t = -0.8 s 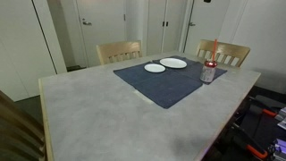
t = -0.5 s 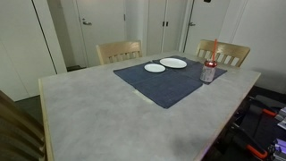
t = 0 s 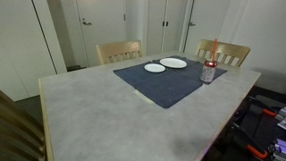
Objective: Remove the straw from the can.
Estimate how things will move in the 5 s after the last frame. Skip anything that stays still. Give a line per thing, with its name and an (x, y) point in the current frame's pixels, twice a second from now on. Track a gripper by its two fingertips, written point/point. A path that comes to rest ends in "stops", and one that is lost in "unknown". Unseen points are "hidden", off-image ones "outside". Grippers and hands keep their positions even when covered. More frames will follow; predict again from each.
gripper: outside (228, 3)/(213, 4) (224, 16)/(210, 17) (219, 23)/(206, 24) (217, 25)/(206, 27) (219, 29)/(209, 32) (216, 36)/(208, 38) (216, 40)/(208, 42) (218, 43)/(210, 44) (216, 47)/(212, 48) (216, 48)/(215, 49)

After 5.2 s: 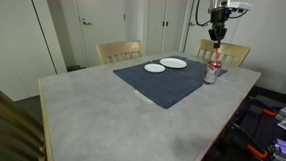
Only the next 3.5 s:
orange straw: (216, 59) (221, 53) (226, 47) (226, 36) (218, 28) (206, 36) (194, 51) (182, 66)
soda can: (212, 72) (216, 73) (219, 75) stops
gripper: (217, 48)/(216, 48) (220, 43)/(219, 43) (227, 32)/(226, 32) (229, 20)/(228, 21) (222, 8)/(221, 8) (205, 15)/(204, 15) (189, 44)/(187, 44) (181, 54)/(180, 54)

